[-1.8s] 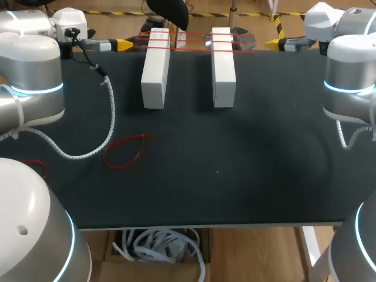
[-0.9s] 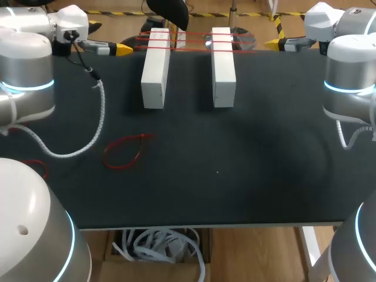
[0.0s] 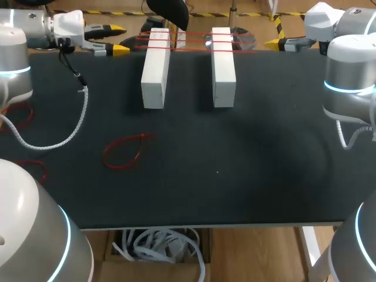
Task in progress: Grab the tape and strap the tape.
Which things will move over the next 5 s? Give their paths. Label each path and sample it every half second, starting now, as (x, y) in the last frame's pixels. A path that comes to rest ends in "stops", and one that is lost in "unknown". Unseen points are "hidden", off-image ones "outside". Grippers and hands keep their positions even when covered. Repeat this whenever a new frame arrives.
robot's left gripper: (124, 39) (127, 41) (133, 47) (134, 46) (134, 46) (135, 48) (135, 47) (136, 47) (137, 45) (136, 41) (137, 37)

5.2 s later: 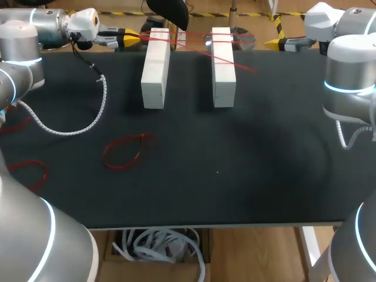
red zip tie: (197, 51) (196, 49) (198, 40) (200, 30) (206, 30) (212, 44) (216, 53) (219, 59) (225, 44) (234, 32) (238, 28)
robot's left gripper: (137, 37) (137, 35) (133, 28) (131, 16) (137, 19) (143, 30) (143, 39) (145, 45) (142, 44) (148, 36) (146, 28)

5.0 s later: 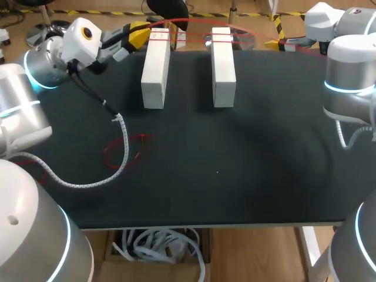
red zip tie: (238, 28) (242, 26) (244, 22) (245, 18) (241, 11) (234, 4) (229, 2) stops
robot's left gripper: (146, 28) (150, 25) (155, 23) (152, 23) (144, 22) (140, 20) (136, 20) stops
robot's right gripper: (285, 31) (285, 31) (285, 31) (285, 31) (285, 31) (285, 31) (285, 31) (285, 31) (285, 31) (287, 30) (297, 40)

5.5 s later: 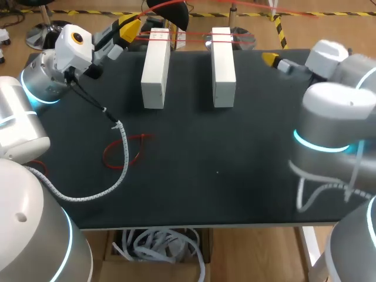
robot's right gripper: (288, 61) (275, 72) (261, 79) (259, 77) (262, 70) (269, 56) (275, 40) (278, 26) (279, 18) (285, 13) (285, 10)

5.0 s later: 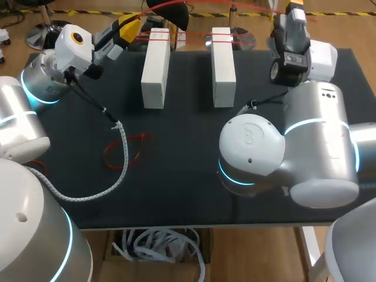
red zip tie: (226, 2) (226, 2) (226, 2) (228, 0) (228, 0) (228, 0) (227, 0) (226, 0) (224, 1) (217, 6) (216, 24)
robot's left gripper: (134, 20) (134, 20) (134, 20) (134, 20) (134, 20) (134, 20) (135, 23) (129, 15) (128, 12) (131, 2) outside

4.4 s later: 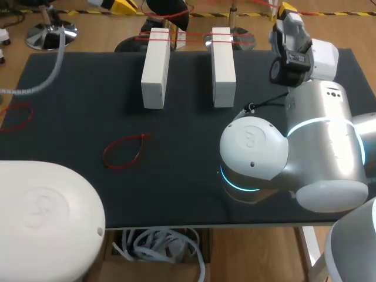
red zip tie: (217, 2) (216, 23) (217, 28) (217, 33) (218, 36) stops
robot's left gripper: (132, 7) outside outside outside outside stops
robot's right gripper: (284, 11) (283, 11) (283, 11) (283, 11) (283, 11) (283, 11) (280, 8) outside outside stops

